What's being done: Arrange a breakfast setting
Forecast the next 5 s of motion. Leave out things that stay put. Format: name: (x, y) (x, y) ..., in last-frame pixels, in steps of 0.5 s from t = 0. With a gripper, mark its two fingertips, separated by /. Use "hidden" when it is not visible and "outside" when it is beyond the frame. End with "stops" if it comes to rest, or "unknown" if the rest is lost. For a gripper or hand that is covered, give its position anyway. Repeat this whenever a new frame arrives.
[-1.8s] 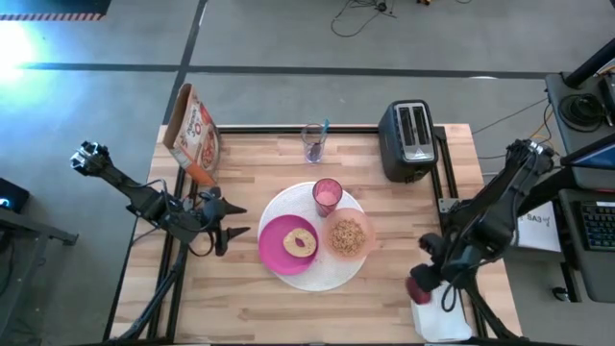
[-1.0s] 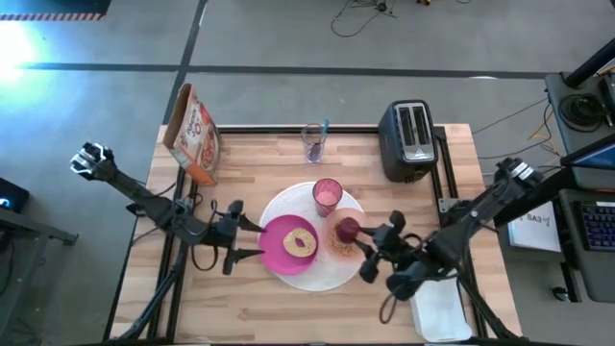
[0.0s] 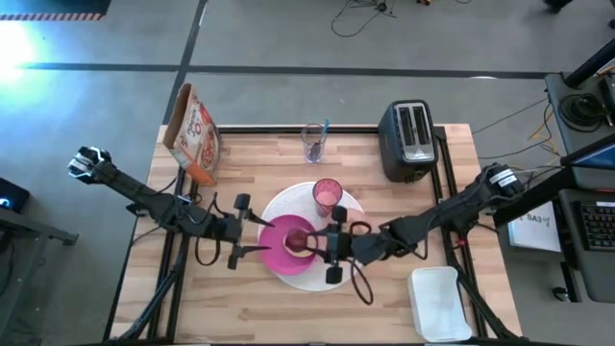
dark red apple: (297, 240) (298, 240) (295, 243) (289, 240) (286, 244) (287, 244) (287, 243) (287, 236) (289, 220) (292, 204) (294, 192)
robot's left gripper: (275, 229)/(272, 248) (275, 229)/(272, 248) (277, 231)/(271, 253) (285, 230)/(279, 254) (290, 232)/(284, 256) (290, 236)/(285, 254) (290, 237)/(285, 254) (289, 228)/(285, 246) (290, 195)/(291, 210) (292, 181)/(296, 194) (291, 187)/(295, 200)
robot's right gripper: (305, 245)/(306, 235) (306, 244)/(307, 234) (304, 246)/(304, 237) (299, 244)/(299, 234) (297, 247)/(297, 236) (297, 247)/(297, 236) (297, 250)/(297, 235) (311, 235)/(314, 218) (332, 219)/(340, 206) (336, 217)/(344, 204) (337, 217)/(345, 204)

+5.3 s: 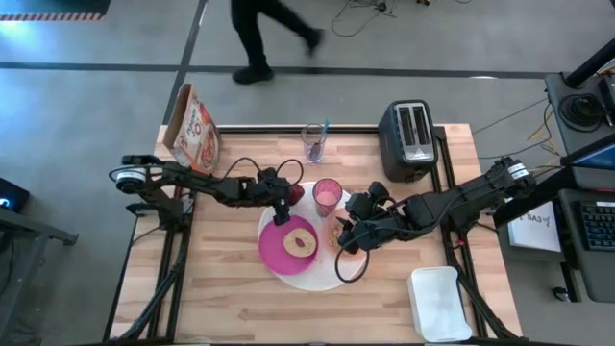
robot's left gripper: (290, 190)/(294, 202) (290, 196)/(294, 209) (290, 194)/(294, 210) (289, 188)/(293, 204) (279, 198)/(280, 217) (273, 212)/(272, 232) (267, 204)/(267, 225) (261, 203)/(261, 222) (254, 201)/(253, 219) stops
robot's right gripper: (337, 217)/(345, 204) (337, 218)/(344, 204) (337, 218)/(344, 204) (337, 218)/(344, 204) (329, 215)/(336, 202) (326, 192)/(335, 181) (325, 142)/(334, 136) (323, 127)/(332, 123) (317, 121)/(326, 118) (321, 119)/(324, 118) (323, 118)/(323, 118)

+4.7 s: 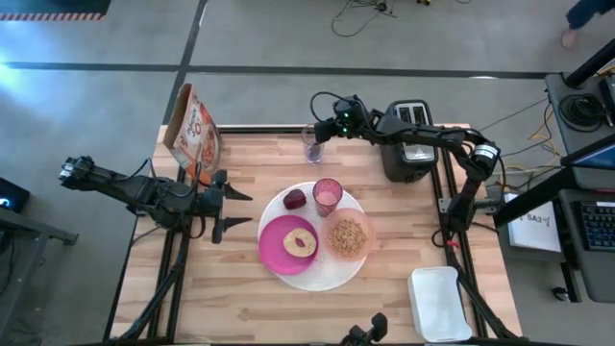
spoon with teal handle: (319, 141) (320, 135) (325, 124) (332, 125) (343, 140) (340, 154) (328, 162) (326, 164) (324, 165) (320, 166) (316, 167)
robot's left gripper: (253, 201)/(252, 218) (253, 201)/(252, 218) (254, 201)/(253, 219) (256, 184)/(258, 203) (255, 181)/(259, 200) (263, 180)/(267, 199) (286, 165)/(291, 182) (312, 156)/(317, 171) (327, 160)/(328, 165) stops
robot's right gripper: (322, 119)/(323, 119) (324, 114)/(324, 114) (334, 104)/(334, 104) (340, 102)/(340, 102) (358, 127)/(358, 127) (349, 147)/(349, 147) (342, 153)/(342, 153) (336, 157)/(336, 157) (337, 158)/(337, 158) (337, 158)/(337, 158) (334, 170)/(341, 164)

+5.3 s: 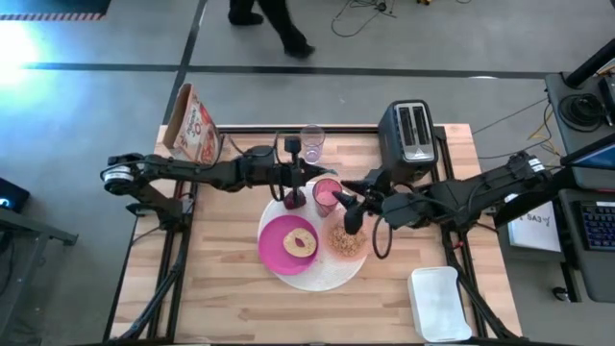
spoon with teal handle: (313, 168) (308, 180) (303, 193) (316, 207) (335, 206) (342, 202) (343, 200) (344, 198) (349, 198) stops
robot's left gripper: (327, 169)/(327, 169) (319, 169)/(319, 169) (297, 180)/(297, 180) (315, 197)/(315, 197) (335, 191)/(335, 191) (343, 189)/(343, 189) (343, 187)/(343, 187) (343, 183)/(343, 183) (346, 185)/(346, 185) (351, 185)/(351, 185) (353, 185)/(353, 185)
robot's right gripper: (335, 187)/(342, 179) (348, 203)/(354, 197) (351, 215)/(357, 210) (349, 214)/(356, 211) (349, 215)/(354, 210) (345, 217)/(351, 212) (345, 220)/(351, 215) (350, 217)/(355, 213) (353, 217)/(359, 213) (354, 215)/(357, 212) (359, 213)/(359, 213)

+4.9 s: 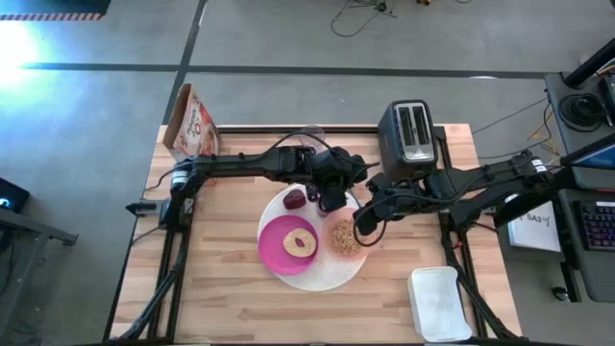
spoon with teal handle: (353, 196) (354, 196) (360, 188) (376, 170) (387, 164) (383, 183) (383, 204) (384, 215) (382, 221) (381, 226) (379, 229)
robot's left gripper: (352, 185)/(352, 185) (357, 182)/(354, 185) (359, 179)/(352, 187) (354, 169)/(348, 179) (333, 146)/(330, 158) (303, 135)/(302, 148) (270, 120)/(271, 135) (252, 112)/(254, 127) (232, 103)/(236, 118) stops
robot's right gripper: (358, 213)/(359, 213) (358, 213)/(358, 213) (367, 204)/(367, 204) (389, 187)/(389, 187) (398, 187)/(398, 187) (387, 204)/(387, 204) (384, 223)/(384, 223) (378, 243)/(378, 243) (374, 249)/(374, 249) (375, 251)/(376, 252) (375, 258)/(380, 257)

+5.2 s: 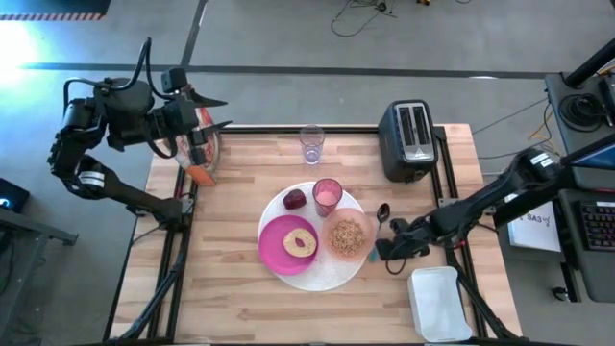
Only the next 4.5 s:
robot's left gripper: (229, 104)/(232, 120) (215, 102)/(220, 117) (189, 96)/(195, 111) (172, 95)/(178, 108) (143, 99)/(150, 110) (188, 135)/(192, 146) (230, 155)/(234, 165) (239, 163)/(243, 173) (241, 169)/(245, 178) (242, 171)/(247, 179)
robot's right gripper: (380, 262)/(386, 262) (387, 252)/(388, 249) (390, 226)/(390, 221) (389, 216)/(389, 210) (389, 207)/(389, 201) (389, 203)/(389, 198) (390, 195)/(392, 191) stops

